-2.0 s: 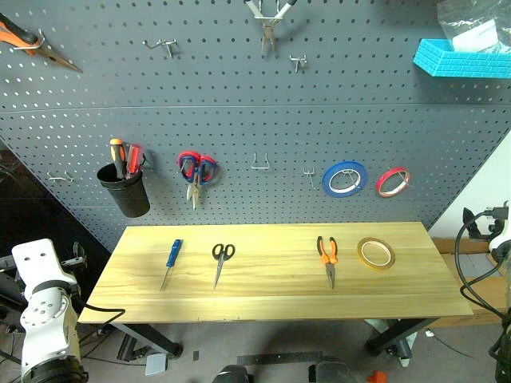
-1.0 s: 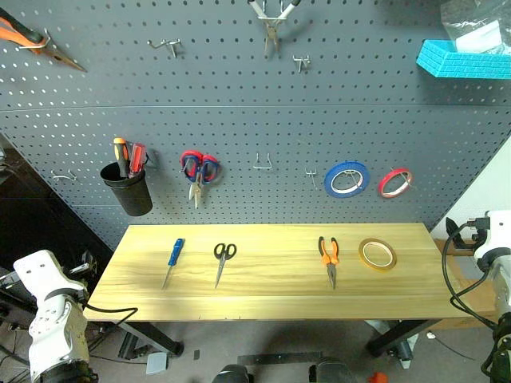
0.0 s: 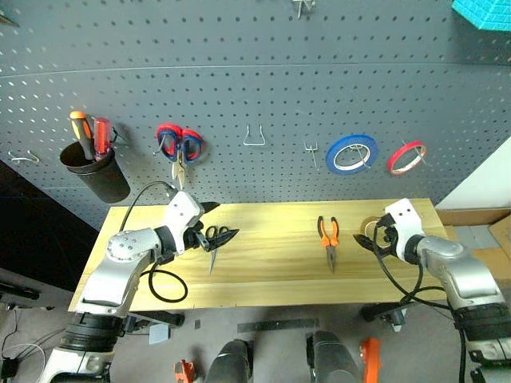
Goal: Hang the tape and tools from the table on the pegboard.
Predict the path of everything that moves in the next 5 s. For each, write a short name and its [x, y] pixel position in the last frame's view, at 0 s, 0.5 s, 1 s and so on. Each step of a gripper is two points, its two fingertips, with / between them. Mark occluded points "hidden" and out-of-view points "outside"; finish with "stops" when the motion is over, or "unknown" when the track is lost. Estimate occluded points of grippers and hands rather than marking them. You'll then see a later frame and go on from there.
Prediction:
yellow tape roll: [378, 233] [381, 224] [377, 218] [355, 200] [333, 182] [318, 159] [312, 152] [307, 144] [304, 147] [295, 144] [292, 144]
orange-handled pliers: [329, 241] [330, 232] [329, 230] [326, 229] [324, 228] [323, 228] [323, 228] [323, 228] [322, 227] [318, 225] [319, 222]
small black scissors: [215, 243] [210, 237] [209, 236] [207, 236] [206, 236] [205, 235] [205, 235] [204, 235] [204, 236] [200, 238] [199, 238]
left gripper: [220, 203]/[240, 230] [256, 215]/[265, 249] [259, 210]/[267, 245] [251, 198]/[262, 231] [242, 187]/[258, 217] [234, 181]/[252, 211] [228, 185]/[246, 213] [220, 194]/[236, 223] [223, 198]/[236, 229] [223, 199]/[236, 230] [218, 199]/[233, 228]
right gripper: [354, 235]/[387, 219] [354, 232]/[386, 221] [356, 226]/[381, 222] [337, 213]/[356, 210] [317, 200]/[331, 197] [300, 193]/[317, 185] [293, 213]/[316, 195] [289, 224]/[321, 204] [308, 223]/[341, 216] [307, 224]/[331, 221] [313, 224]/[325, 222]

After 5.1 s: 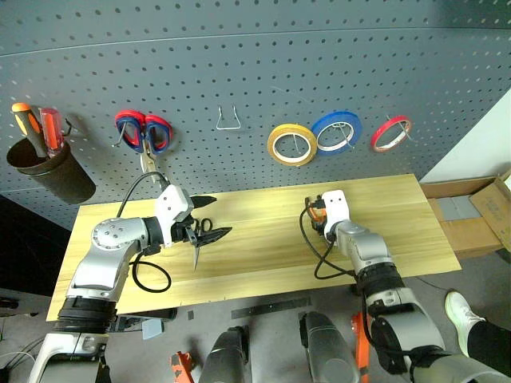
yellow tape roll: [291, 144] [290, 144] [302, 144] [307, 144] [306, 144] [304, 144] [305, 144] [309, 144] [307, 144] [303, 143] [299, 143]
orange-handled pliers: [319, 221] [296, 221] [261, 130] [220, 68] [206, 59] [215, 80] [229, 90] [239, 92] [246, 100] [252, 110] [253, 116]
small black scissors: [199, 238] [199, 238] [203, 235] [206, 234] [206, 234] [206, 234] [206, 234] [208, 232] [207, 232] [205, 233] [202, 233]
blue screwdriver: [141, 240] [142, 240] [146, 237] [148, 236] [148, 236] [148, 236] [148, 236] [151, 234] [151, 233] [148, 234] [145, 235]
left gripper: [217, 199]/[232, 228] [185, 198]/[208, 220] [171, 192]/[197, 209] [161, 176]/[190, 193] [164, 148]/[196, 172] [175, 146]/[206, 170] [178, 148]/[207, 173] [178, 149]/[208, 174] [180, 150]/[210, 175] [182, 152]/[212, 176] [184, 154]/[213, 177]
right gripper: [315, 224]/[324, 223] [293, 228]/[304, 224] [249, 142]/[274, 126] [203, 80]/[234, 61] [192, 73]/[219, 49] [205, 91]/[229, 71] [217, 99]/[243, 82] [227, 99]/[253, 85] [232, 91]/[264, 77] [235, 79]/[279, 61] [234, 70]/[287, 52]

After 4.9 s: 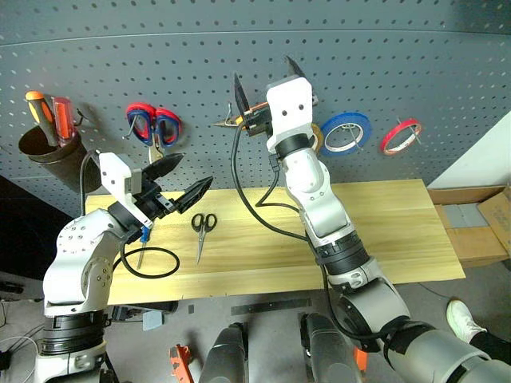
small black scissors: [202, 233] [202, 233] [200, 234] [200, 234] [200, 234] [200, 234] [200, 234] [200, 234] [200, 234] [192, 239] [184, 197]
left gripper: [184, 154]/[213, 177] [184, 155]/[213, 178] [187, 156]/[216, 180] [191, 158]/[219, 182] [191, 158]/[219, 182] [185, 180]/[213, 200] [150, 219]/[180, 235] [165, 236]/[199, 243] [188, 238]/[208, 238] [186, 241]/[192, 243] [180, 203]/[187, 206]
right gripper: [235, 73]/[286, 55] [231, 57]/[290, 37] [249, 133]/[274, 117] [263, 124]/[272, 120] [249, 121]/[260, 118] [234, 175]/[259, 156] [240, 239]/[256, 209] [238, 243]/[252, 211] [240, 242]/[254, 211] [244, 239]/[258, 208] [259, 225]/[273, 192]

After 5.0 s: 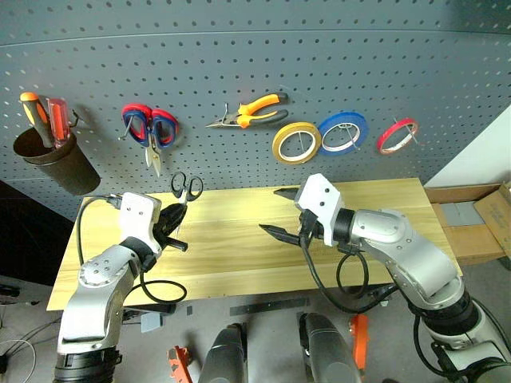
orange-handled pliers: [248, 113] [255, 113] [260, 116] [253, 116] [252, 116] [248, 116] [241, 116] [248, 117] [258, 119] [259, 119] [250, 119]
small black scissors: [184, 197] [152, 169] [147, 147] [148, 147] [148, 147] [145, 148] [135, 149] [142, 148] [157, 146] [157, 146] [148, 144]
blue screwdriver: hidden [148, 234] [150, 231] [145, 235] [144, 235] [141, 236] [131, 237] [97, 190] [19, 91] [21, 80] [40, 94]
left gripper: [180, 203]/[187, 206] [150, 177]/[158, 179] [145, 156]/[152, 157] [139, 180]/[167, 185] [114, 227]/[149, 230] [126, 237]/[152, 239] [124, 238]/[138, 239] [91, 191]/[104, 191] [10, 90]/[31, 91] [14, 81]/[31, 79] [26, 90]/[50, 89]
right gripper: [259, 225]/[273, 192] [262, 216]/[275, 184] [262, 210]/[275, 178] [259, 208]/[275, 176] [227, 223]/[248, 199] [221, 227]/[241, 199] [219, 227]/[239, 198] [226, 215]/[242, 180] [232, 200]/[244, 160] [218, 183]/[232, 144] [193, 165]/[208, 129]

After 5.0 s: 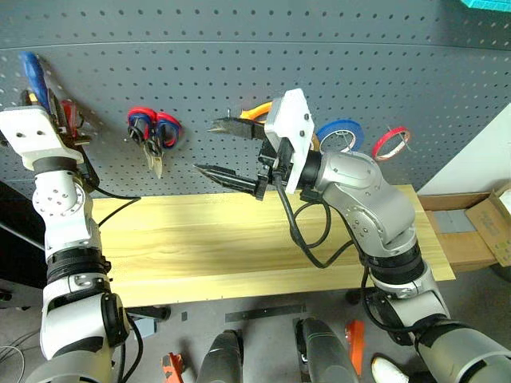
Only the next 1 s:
yellow tape roll: [297, 146] hidden [287, 155]
orange-handled pliers: [250, 119] [252, 122] [244, 130]
small black scissors: [148, 144] [150, 146] [145, 157]
blue screwdriver: [40, 94] hidden [61, 166]
left gripper: [26, 90]/[50, 89] [6, 94]/[51, 66] [177, 132]/[223, 156]
right gripper: [193, 165]/[208, 129] [191, 154]/[211, 109] [261, 180]/[279, 143]

